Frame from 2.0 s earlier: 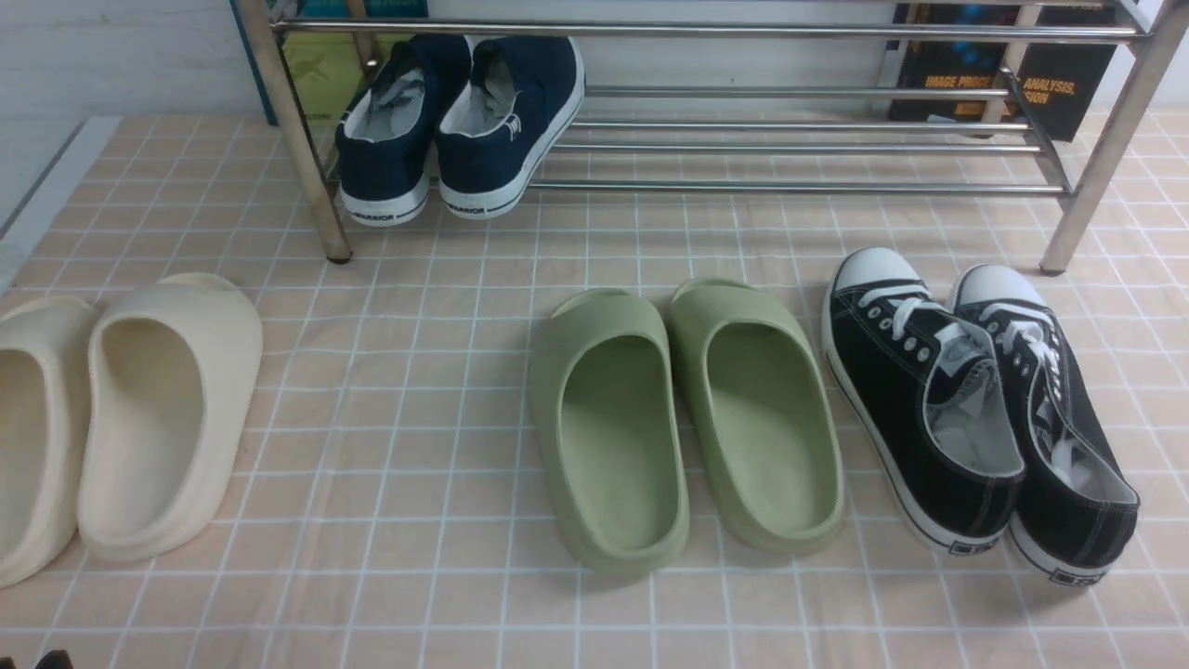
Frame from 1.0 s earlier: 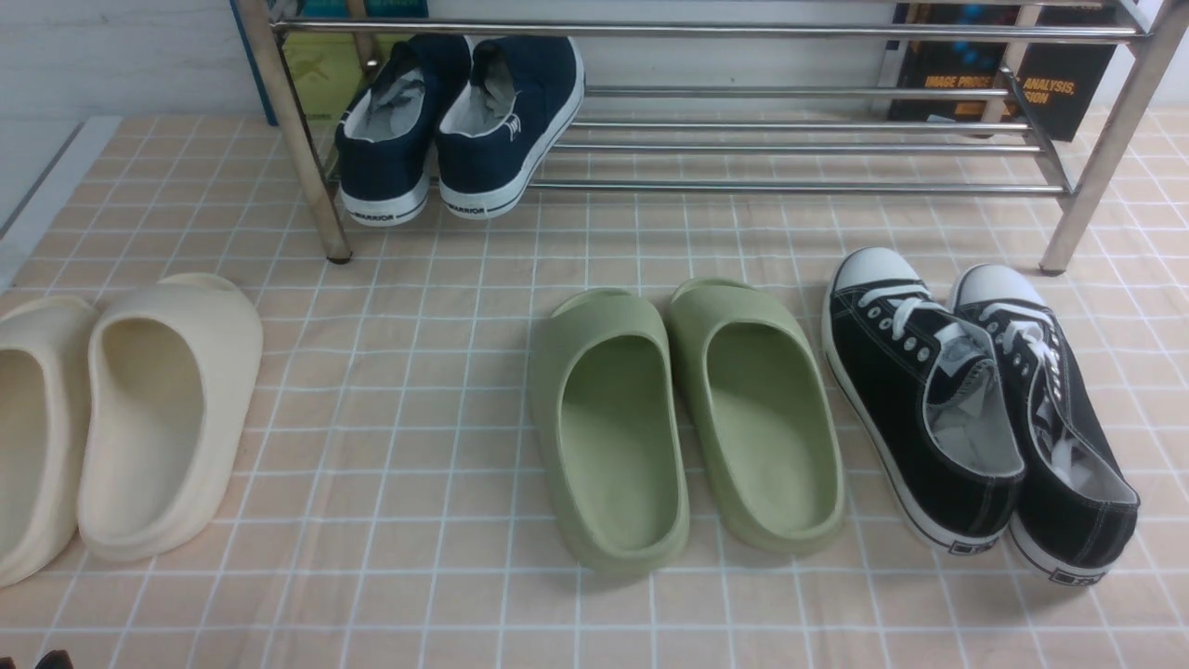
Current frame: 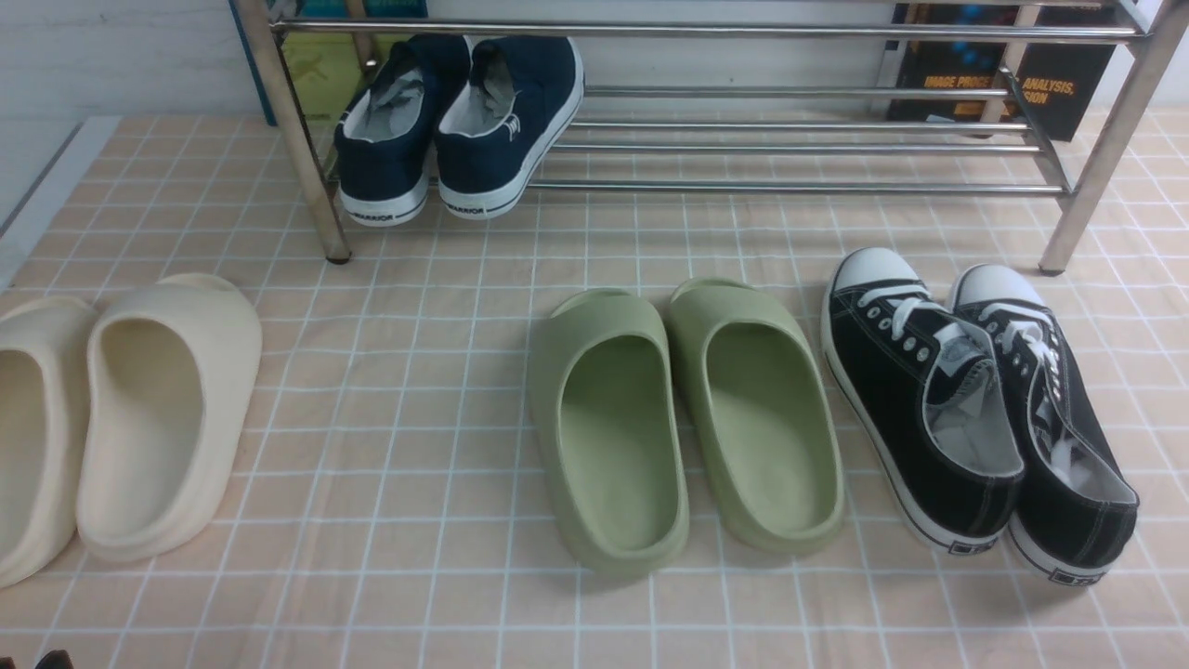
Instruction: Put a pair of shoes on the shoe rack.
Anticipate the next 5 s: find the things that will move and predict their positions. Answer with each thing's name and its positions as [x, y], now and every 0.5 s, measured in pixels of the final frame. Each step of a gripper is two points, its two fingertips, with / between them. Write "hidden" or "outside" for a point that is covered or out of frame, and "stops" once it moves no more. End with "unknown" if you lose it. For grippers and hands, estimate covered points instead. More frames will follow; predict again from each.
black canvas sneaker: [923, 398] [923, 398] [923, 398] [923, 398] [923, 398] [923, 398] [934, 359] [964, 242] [897, 217] [840, 165] [835, 150]
robot's right gripper: outside outside outside outside [1052, 442]/[1062, 437] [921, 478]/[988, 449] [919, 487]/[926, 483] [952, 328]/[955, 326] [889, 276]/[891, 275] [838, 223]/[840, 222] [836, 202]/[839, 200]

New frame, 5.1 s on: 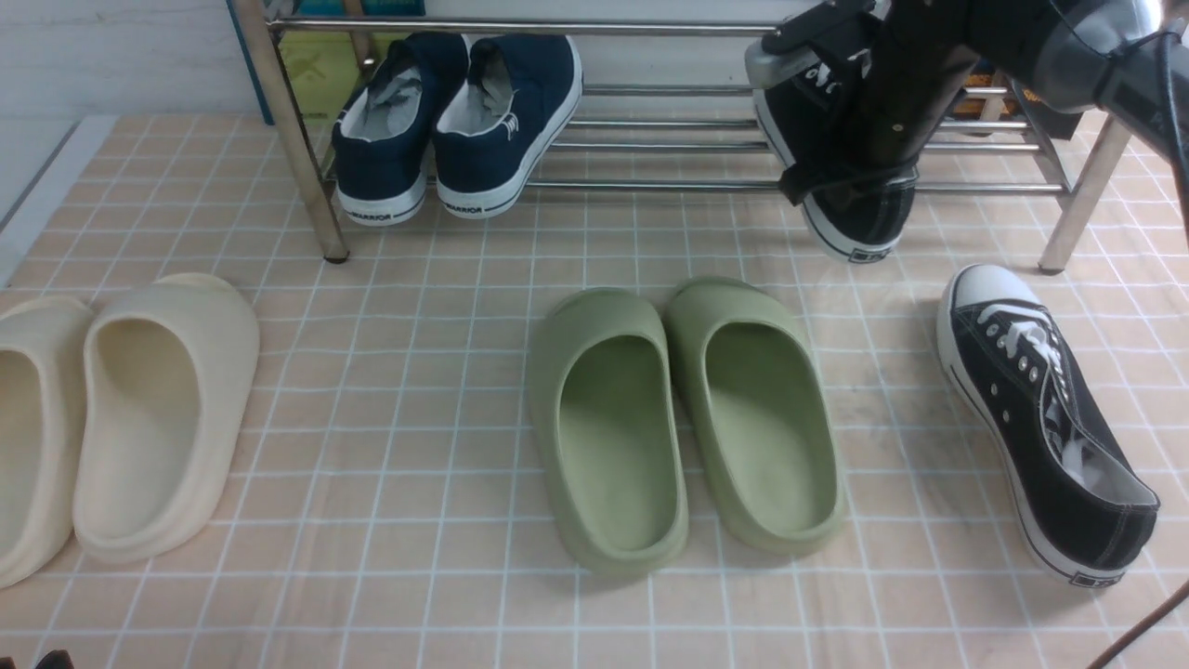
black canvas sneaker: [834, 147] [819, 143] [819, 143] [817, 141] [805, 133] [793, 131] stops
black canvas sneaker: [1046, 424] [1046, 424] [1046, 424] [1046, 424] [1046, 424] [1046, 424] [1046, 424] [1046, 424] [1057, 417] [1039, 287] [988, 180]
robot's right gripper: [832, 198]/[837, 196] [823, 176]/[872, 150] [952, 248]/[953, 247] [876, 254]/[876, 254] [839, 225]/[839, 225] [844, 191]/[876, 182] [1010, 271]/[1102, 240] [1022, 506]/[1094, 487] [1035, 514]/[1042, 512] [1046, 325]/[1050, 324] [947, 247]/[950, 246]

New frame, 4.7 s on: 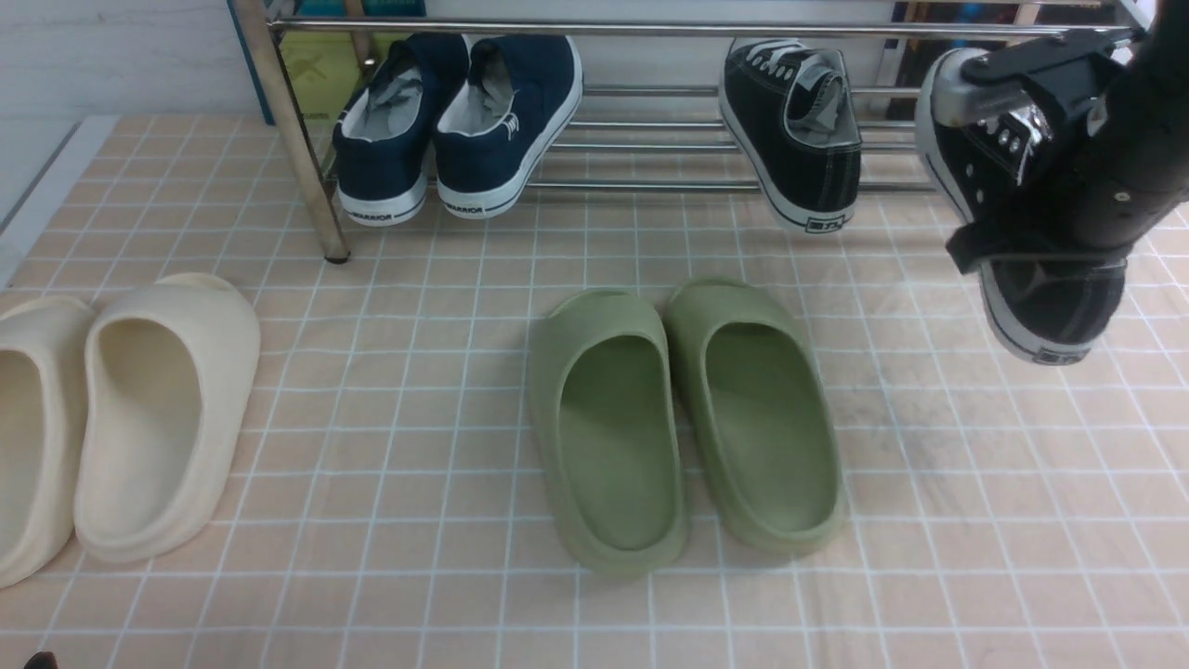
black canvas sneaker: [1022, 203] [965, 164] [920, 134] [921, 136] [920, 136] [916, 128] stops
robot's right gripper: [1006, 283]/[1010, 282] [916, 198]/[919, 197] [903, 178]/[909, 176] [906, 164]/[960, 143] [1029, 207]/[1038, 204] [939, 226]/[939, 226] [949, 187]/[950, 187] outside outside outside outside

